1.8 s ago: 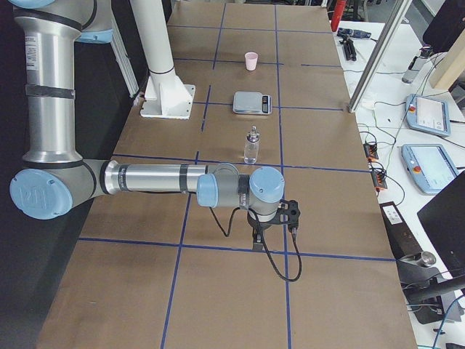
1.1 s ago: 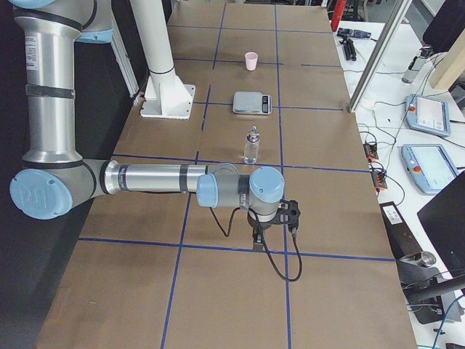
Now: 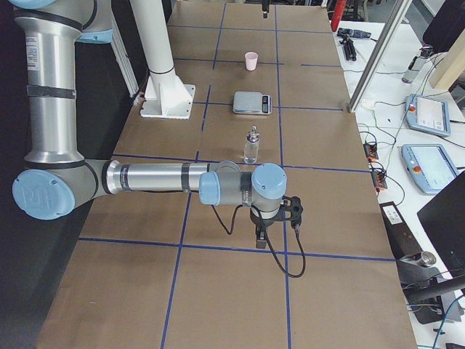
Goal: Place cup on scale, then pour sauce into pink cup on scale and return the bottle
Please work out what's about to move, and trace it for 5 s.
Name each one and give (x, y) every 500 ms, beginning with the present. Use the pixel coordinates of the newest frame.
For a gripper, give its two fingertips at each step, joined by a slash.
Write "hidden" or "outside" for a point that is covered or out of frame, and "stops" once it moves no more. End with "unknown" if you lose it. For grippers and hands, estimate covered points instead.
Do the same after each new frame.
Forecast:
robot's left gripper: (266, 15)/(264, 20) (257, 32)/(257, 38) (250, 42)/(252, 49) (247, 47)/(249, 54) (247, 51)/(248, 58) (247, 54)/(247, 59) (247, 57)/(247, 57) (248, 50)/(248, 50) (249, 53)/(249, 53) (247, 71)/(247, 71) (245, 83)/(245, 83)
robot's right gripper: (260, 217)/(260, 242) (261, 216)/(260, 242) (262, 215)/(262, 240) (262, 214)/(262, 239) (262, 214)/(262, 239) (262, 214)/(262, 240) (266, 210)/(266, 236) (272, 199)/(274, 224) (270, 184)/(271, 209) (264, 155)/(262, 178) (253, 132)/(250, 154)

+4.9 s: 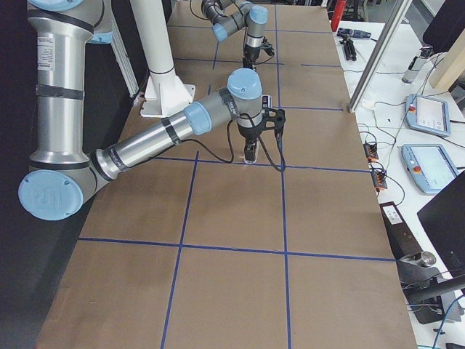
robot's left gripper: (245, 81)/(245, 82) (242, 86)/(242, 86) (243, 86)/(243, 87) (245, 88)/(245, 88) (246, 87)/(248, 89) (258, 68)/(262, 75) (267, 45)/(270, 51) (268, 32)/(269, 38) (270, 27)/(270, 34) (271, 26)/(270, 33) (271, 22)/(269, 29)
robot's right gripper: (255, 136)/(252, 158) (246, 123)/(242, 144) (244, 120)/(240, 141) (242, 116)/(238, 137) (238, 111)/(234, 131) (230, 103)/(226, 122) (225, 103)/(221, 119) (225, 111)/(221, 126) (228, 129)/(228, 145) (232, 136)/(232, 152) (236, 138)/(237, 153)

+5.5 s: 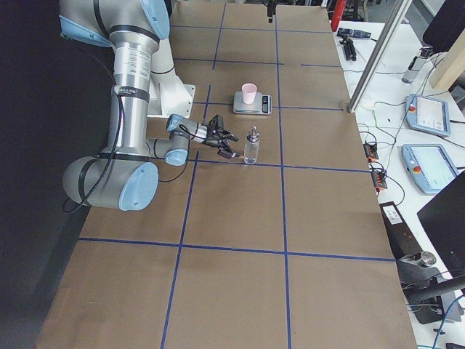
clear glass sauce bottle with metal spout: (251, 146) (251, 146) (251, 146) (251, 146) (252, 146) (254, 144) (260, 134) (267, 123) (272, 110) (273, 100) (270, 96)
robot's left gripper: (272, 17)/(269, 24) (273, 15)/(270, 22) (276, 10)/(273, 18) (277, 10)/(273, 18) (277, 10)/(273, 18) (277, 9)/(274, 17) (278, 8)/(274, 16) (278, 6)/(275, 14) outside/(277, 4) outside outside
robot's right gripper: (238, 141)/(240, 156) (240, 145)/(242, 159) (246, 140)/(248, 153) (250, 141)/(252, 154) (253, 143)/(255, 156) (257, 141)/(259, 153) (264, 137)/(266, 146) (272, 125)/(275, 133) (276, 113)/(280, 119) (280, 103)/(285, 105) (273, 101)/(278, 99)

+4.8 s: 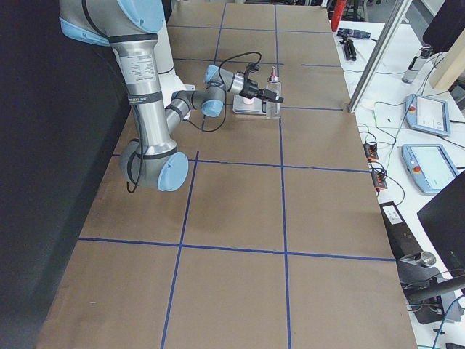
clear glass sauce bottle with metal spout: (273, 95) (267, 97) (261, 99) (259, 103) (257, 105) (257, 103) (257, 101) stops
robot's right gripper: (277, 102)/(282, 101) (270, 101)/(274, 97) (266, 105)/(270, 100) (263, 111)/(267, 105) (262, 109)/(265, 102) (263, 108)/(265, 99) (263, 107)/(265, 97) (263, 104)/(265, 93) stops

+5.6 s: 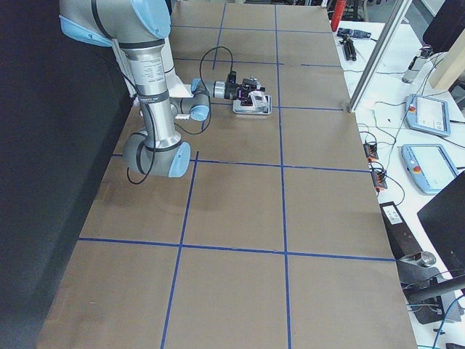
clear glass sauce bottle with metal spout: (256, 97) (256, 92) (256, 88) (263, 98) (271, 112) (273, 123) (270, 131) (267, 140) (263, 144) (261, 146) (260, 147)
robot's right gripper: (263, 101)/(265, 91) (263, 97)/(265, 89) (262, 93)/(265, 89) (268, 97)/(271, 99) (279, 114)/(281, 121) (279, 126)/(279, 136) (278, 139)/(277, 149) (273, 140)/(272, 151) (270, 143)/(269, 153) (267, 146)/(267, 156) (267, 147)/(266, 157)

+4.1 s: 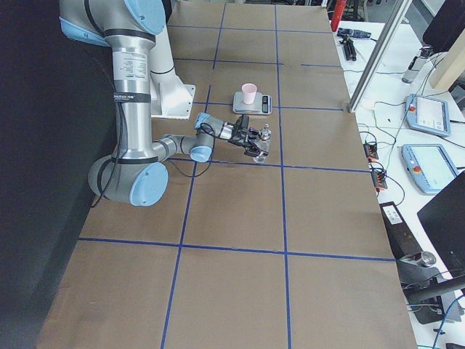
robot's right gripper: (269, 144)/(268, 154) (267, 147)/(267, 157) (267, 147)/(266, 157) (266, 150)/(265, 160) (265, 149)/(264, 159) (264, 149)/(264, 159) (264, 150)/(263, 161) (264, 150)/(263, 161) (263, 148)/(262, 162) (258, 147)/(258, 161) (249, 147)/(248, 162)

